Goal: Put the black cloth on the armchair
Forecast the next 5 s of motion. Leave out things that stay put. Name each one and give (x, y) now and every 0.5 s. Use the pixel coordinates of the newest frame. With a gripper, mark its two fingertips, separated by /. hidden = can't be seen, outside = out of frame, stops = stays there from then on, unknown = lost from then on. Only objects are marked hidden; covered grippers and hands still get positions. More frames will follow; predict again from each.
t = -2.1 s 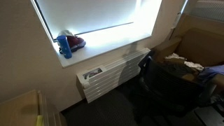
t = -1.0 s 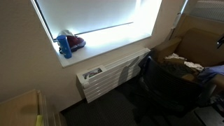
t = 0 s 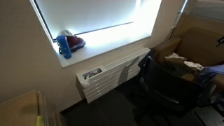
gripper: outside/(217, 46) outside/(216, 47) (211, 60)/(202, 55) (208, 60)/(199, 55) (205, 62)/(197, 57) (191, 62)/(185, 58) (192, 63)/(185, 58) (191, 70)/(185, 66) (192, 70)/(186, 65) (191, 70)/(185, 65) (188, 70)/(183, 65)

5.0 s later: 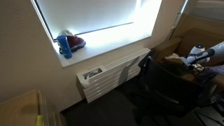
black cloth: (177, 69) (177, 69) (177, 69) (177, 69) (177, 69) (177, 69) (177, 69) (176, 67) (178, 64) (184, 61) (190, 57)
gripper: (188, 70)/(183, 65) (187, 73)/(182, 68) (189, 73)/(183, 69) (190, 74)/(184, 70) (191, 75)/(186, 70) (189, 75)/(186, 73) (188, 73)/(188, 72) (186, 63)/(186, 62) (192, 44)/(192, 44) (205, 25)/(205, 25) (216, 22)/(216, 22)

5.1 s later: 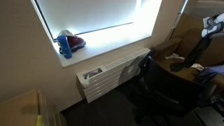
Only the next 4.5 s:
black cloth: (191, 57) (181, 60) (176, 62) (174, 61) (167, 60) (165, 56) (169, 49) (169, 56) (165, 67) hidden
gripper: (214, 23)/(214, 23) (186, 37)/(186, 37) (177, 43)/(177, 43) (171, 43)/(171, 43) (169, 41)/(169, 41) (178, 30)/(178, 30) (186, 14)/(186, 14) (185, 27)/(185, 27) (172, 49)/(172, 49) (168, 57)/(166, 56)

